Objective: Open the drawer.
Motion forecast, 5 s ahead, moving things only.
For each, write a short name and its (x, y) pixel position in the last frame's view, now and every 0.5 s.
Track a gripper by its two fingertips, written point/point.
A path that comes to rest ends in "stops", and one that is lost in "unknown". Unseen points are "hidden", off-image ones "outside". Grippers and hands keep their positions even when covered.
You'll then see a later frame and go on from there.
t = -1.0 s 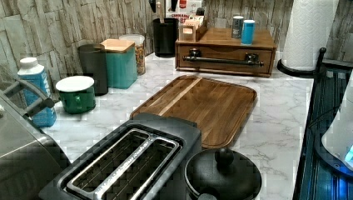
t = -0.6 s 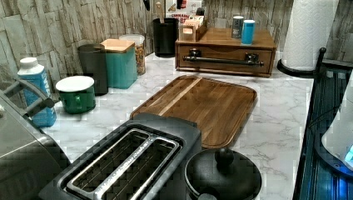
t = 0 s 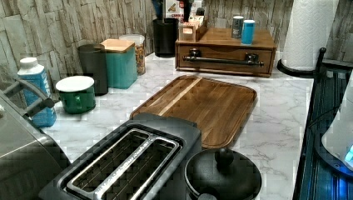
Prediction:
black robot gripper: (162, 23)/(186, 20) (188, 41)/(199, 36) (203, 51)/(208, 42) (211, 55)/(215, 43) (215, 57)/(219, 46) (221, 63)/(224, 52) (221, 66)/(225, 55) (212, 64)/(217, 53) (215, 73)/(219, 61) (220, 78)/(222, 66) (221, 81)/(223, 68)

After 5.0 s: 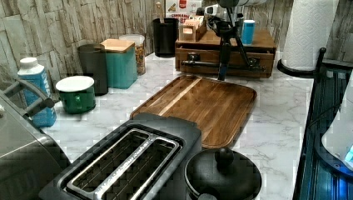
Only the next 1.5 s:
wooden drawer with metal handle: (224, 56) (224, 61) (223, 68) (222, 70)
black robot gripper: (221, 81)/(223, 68) (217, 87)/(220, 75) (216, 96)/(219, 83) (216, 100)/(219, 87)

